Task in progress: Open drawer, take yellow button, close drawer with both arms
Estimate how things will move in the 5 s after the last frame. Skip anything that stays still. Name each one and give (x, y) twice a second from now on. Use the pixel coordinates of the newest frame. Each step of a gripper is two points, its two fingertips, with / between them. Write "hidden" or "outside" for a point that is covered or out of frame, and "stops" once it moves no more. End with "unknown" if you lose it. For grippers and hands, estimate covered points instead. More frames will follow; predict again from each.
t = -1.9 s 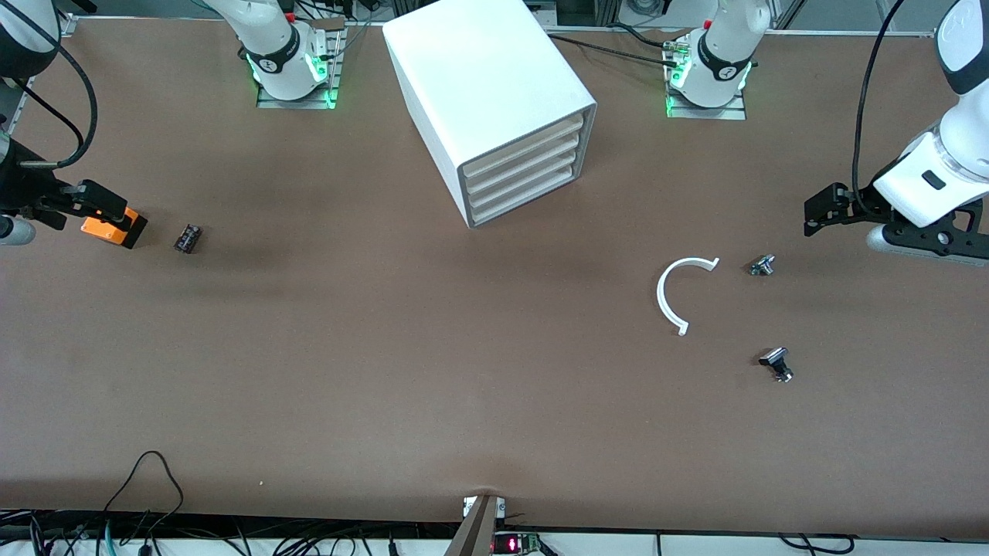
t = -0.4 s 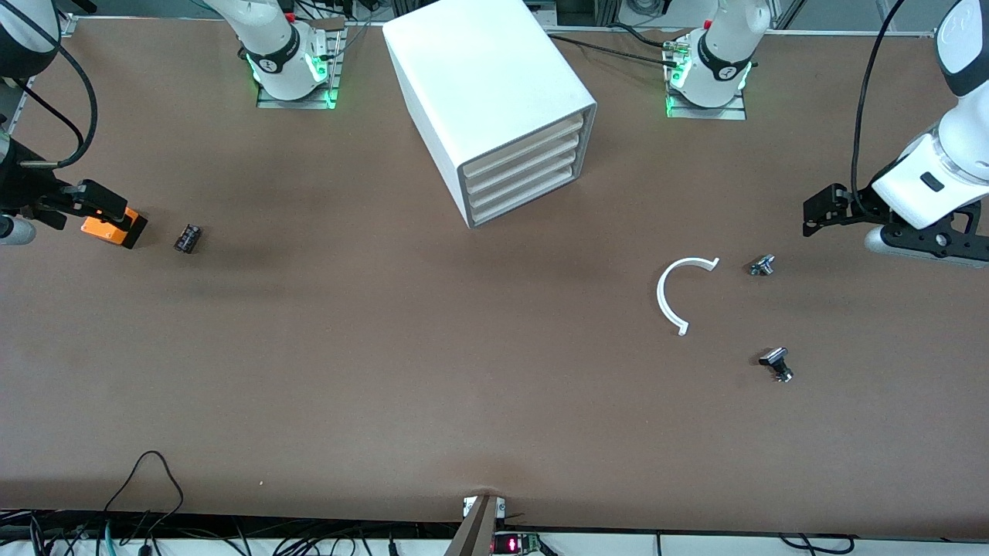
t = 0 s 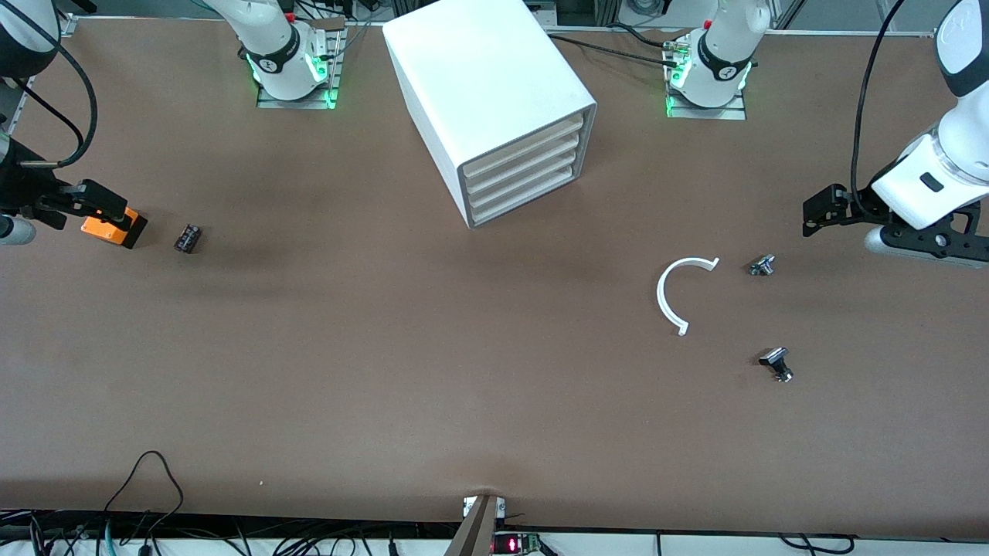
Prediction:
white top drawer: (502, 85) (502, 85) (502, 85) (502, 85) (502, 85) (502, 85) (502, 85) (502, 85) (502, 85) (506, 95) (516, 118)
robot's left gripper: (807, 231)/(868, 240) (805, 231)/(867, 240) (796, 229)/(859, 240) (768, 233)/(824, 246) (699, 227)/(743, 245) (628, 200)/(657, 210) (574, 166)/(598, 174) (543, 139)/(567, 149) (541, 137)/(564, 147) (540, 130)/(550, 135) (557, 170)/(564, 173)
robot's right gripper: (65, 224)/(126, 226) (65, 224)/(126, 226) (65, 224)/(126, 226) (65, 224)/(126, 226) (66, 224)/(126, 226) (66, 224)/(126, 226) (73, 229)/(133, 230) (121, 252)/(178, 250) stops

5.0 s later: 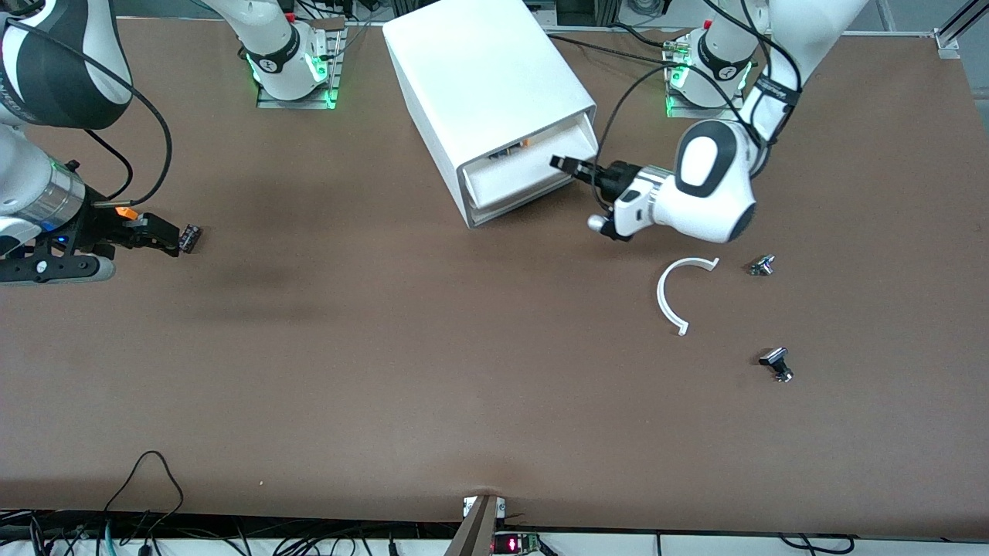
white top drawer: (515, 116) (529, 145) (543, 174) (549, 185) stops
yellow button with black body: (508, 142) (523, 168) (537, 194) (542, 204) stops
robot's left gripper: (553, 164)/(560, 167) (582, 201)/(586, 203) (584, 227)/(597, 230) (636, 267)/(667, 280) (733, 265)/(775, 281) (808, 222)/(864, 236) (817, 216)/(878, 221) stops
robot's right gripper: (114, 254)/(174, 252) (143, 259)/(204, 251) (216, 253)/(275, 235) (322, 226)/(377, 194) (404, 230)/(437, 184) (476, 236)/(488, 187) (529, 236)/(527, 191) (536, 238)/(530, 195) (530, 235)/(521, 192) stops

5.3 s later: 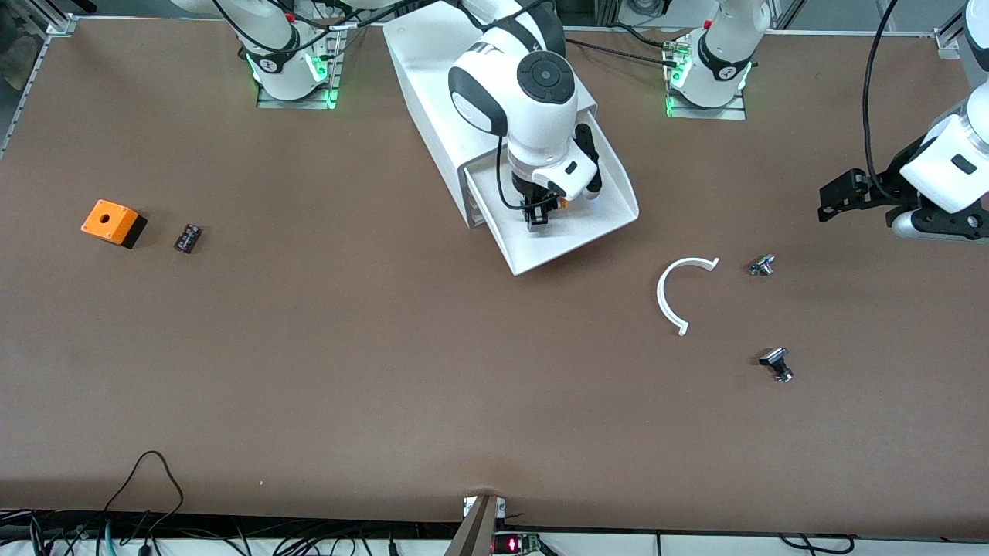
yellow button with black body: (542, 204) (547, 207) (531, 217) (513, 227) (490, 240) (413, 282) (339, 310) (277, 299) (241, 281) (232, 269) (219, 264)
robot's left gripper: (822, 216)/(884, 221) (822, 216)/(884, 221) (822, 216)/(884, 221) (822, 216)/(884, 221) (822, 216)/(884, 221) (822, 216)/(884, 221) (826, 223)/(888, 227) (813, 225)/(875, 232) (813, 230)/(875, 238) (770, 241)/(827, 252) (710, 257)/(761, 257)
robot's right gripper: (532, 228)/(528, 197) (536, 221)/(533, 203) (540, 215)/(538, 196) (525, 216)/(526, 197) (475, 253)/(483, 234) (399, 290)/(416, 276) (314, 307)/(335, 300) (267, 295)/(287, 295) (230, 265)/(248, 264) (220, 258)/(238, 257) (204, 254)/(227, 254)

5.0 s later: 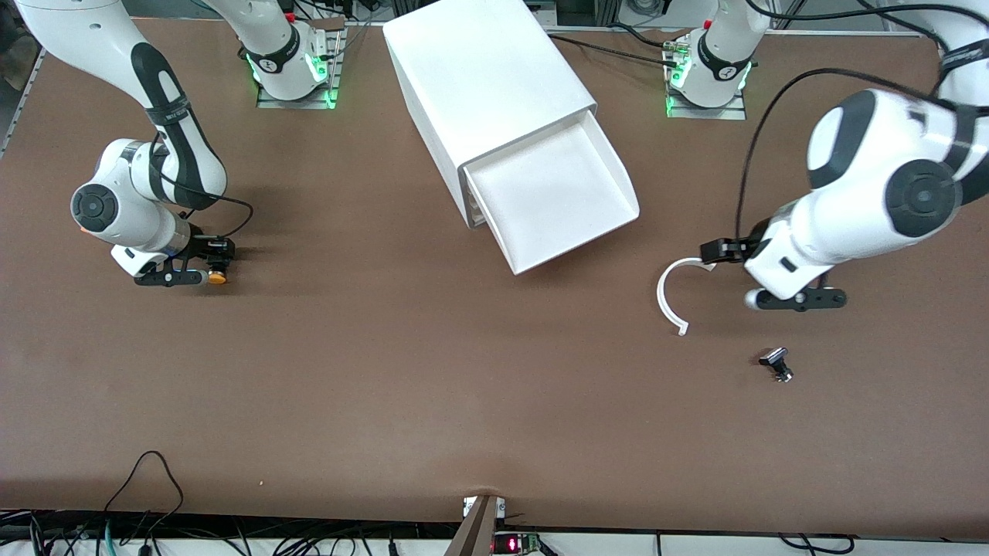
white top drawer: (549, 185) (546, 182) (543, 178) (530, 149) (512, 110) (503, 87) stops
robot's left gripper: (705, 259)/(755, 257) (630, 264)/(673, 253) (585, 246)/(626, 230) (555, 215)/(595, 200) (532, 179)/(571, 166) (522, 162)/(561, 149) (558, 198)/(598, 193) (667, 253)/(712, 254) (755, 244)/(812, 242) (788, 252)/(844, 246) (816, 248)/(875, 240)
robot's right gripper: (203, 254)/(228, 254) (189, 260)/(230, 260) (164, 265)/(212, 266) (129, 261)/(183, 264) (93, 251)/(150, 256) (60, 221)/(122, 224) (49, 217)/(112, 220) (51, 213)/(113, 216) (47, 197)/(108, 199) (34, 200)/(94, 204) (50, 209)/(112, 211)

